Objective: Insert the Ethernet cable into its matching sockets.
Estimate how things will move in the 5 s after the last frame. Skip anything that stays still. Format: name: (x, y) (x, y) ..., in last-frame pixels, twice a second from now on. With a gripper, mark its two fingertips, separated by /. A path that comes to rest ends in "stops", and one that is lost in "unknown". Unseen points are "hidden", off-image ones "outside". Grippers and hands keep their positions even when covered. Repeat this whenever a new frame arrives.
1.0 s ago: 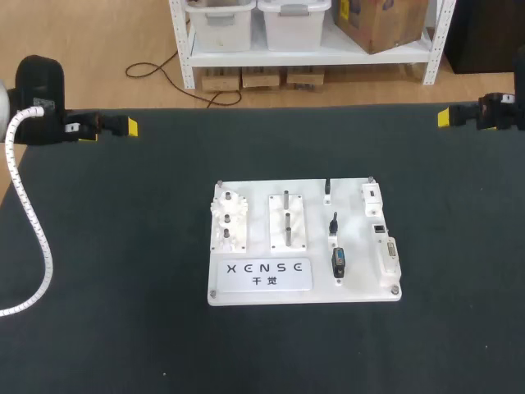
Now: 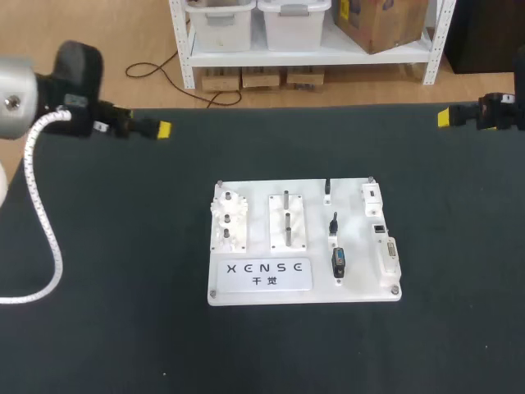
robot's left gripper: (129, 117)/(165, 130) (185, 135)/(204, 168) (225, 162)/(225, 203) (244, 173)/(247, 214) (252, 186)/(259, 226) stops
robot's right gripper: (441, 122)/(477, 125) (441, 122)/(477, 125) (441, 122)/(477, 125) (441, 122)/(477, 125) (441, 122)/(477, 125) (436, 126)/(472, 128) (355, 136)/(396, 138) (331, 176)/(381, 174) (314, 211)/(366, 208) (309, 226)/(356, 223) (323, 228)/(343, 226)

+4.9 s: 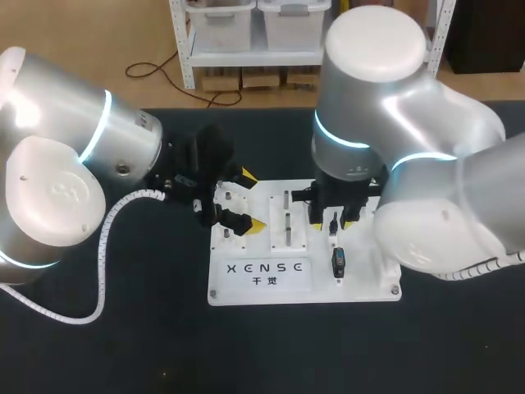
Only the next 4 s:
black Ethernet cable plug: (333, 225) (335, 224) (340, 213) (370, 211) (381, 213) (382, 214) stops
robot's right gripper: (322, 227)/(343, 226) (332, 229)/(339, 229) (337, 218)/(344, 218) (365, 216)/(373, 216) (377, 219)/(385, 219) (380, 219)/(387, 219) stops

